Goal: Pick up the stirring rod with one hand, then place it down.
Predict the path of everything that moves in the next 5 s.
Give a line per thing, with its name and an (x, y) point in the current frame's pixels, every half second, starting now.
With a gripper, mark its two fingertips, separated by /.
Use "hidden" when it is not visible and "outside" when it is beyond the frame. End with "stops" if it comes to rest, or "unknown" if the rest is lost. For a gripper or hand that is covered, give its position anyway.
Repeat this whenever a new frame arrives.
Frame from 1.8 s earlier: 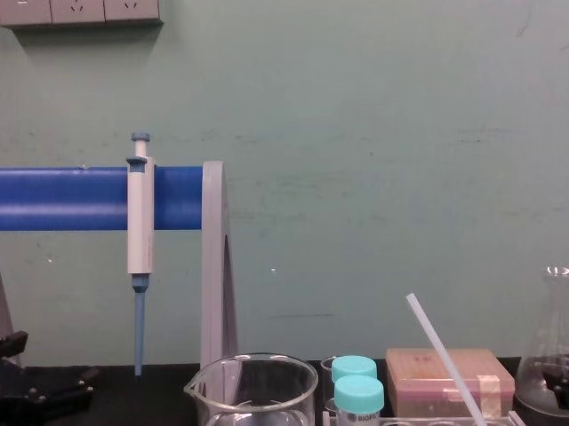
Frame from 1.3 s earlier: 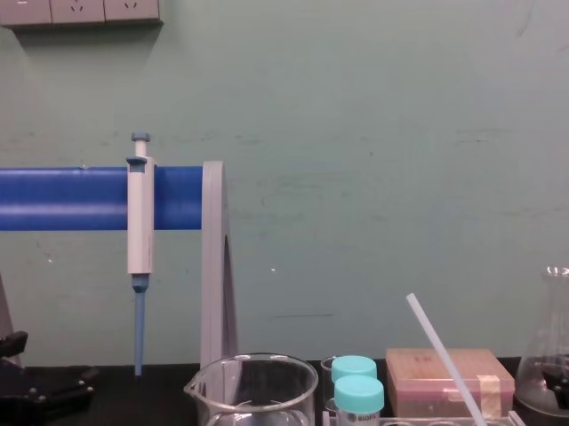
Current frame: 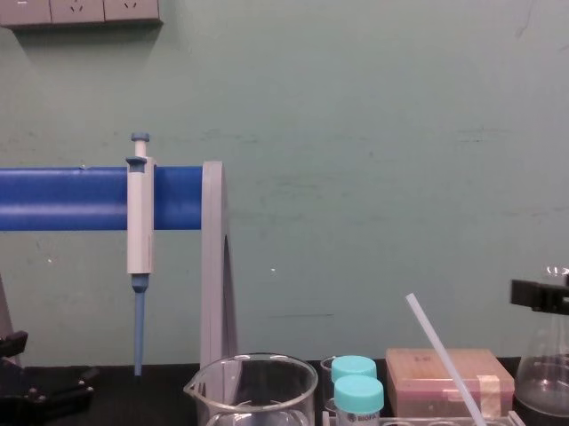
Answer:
translucent white stirring rod: (472, 407) (472, 407) (472, 407) (472, 407) (472, 407) (473, 400) (479, 365) (484, 330) (489, 287) (488, 213) (487, 138)
right black gripper: (514, 292)/(566, 281) (453, 334)/(500, 314) (411, 363)/(455, 336) (402, 368)/(444, 342) (411, 363)/(439, 346) (421, 351)/(437, 341) (434, 312)/(448, 304) (446, 273)/(459, 266) (457, 227)/(469, 221) (461, 154)/(473, 148) (466, 81)/(478, 75)

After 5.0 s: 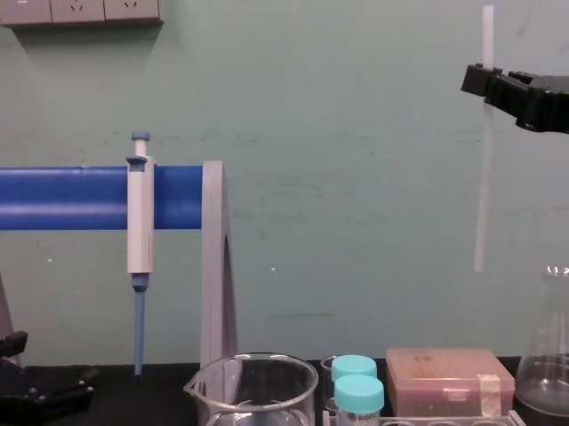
translucent white stirring rod: (487, 138) (485, 154) (485, 158) (485, 160) (484, 160) (484, 163) (498, 204) (501, 268) (499, 326) (494, 370) (492, 395)
right black gripper: (466, 81)/(478, 75) (462, 96)/(475, 91) (461, 99)/(474, 94) (461, 100)/(474, 95) (460, 100)/(472, 95) (460, 104)/(473, 98) (472, 143)/(484, 138) (471, 206)/(482, 200) (466, 264)/(476, 258) (460, 309)/(470, 302) (456, 334)/(466, 327)

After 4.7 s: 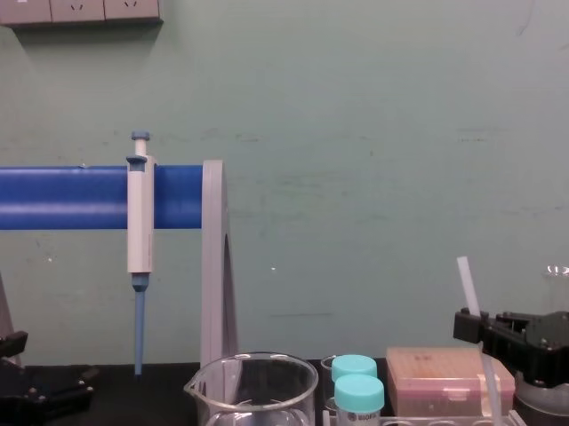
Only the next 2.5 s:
translucent white stirring rod: (492, 388) (492, 399) (477, 402) (471, 407) stops
right black gripper: (457, 327)/(467, 320) (455, 338)/(465, 332) (446, 339)/(462, 326) (436, 343)/(468, 321) (513, 324)/(550, 306) (534, 327)/(567, 310)

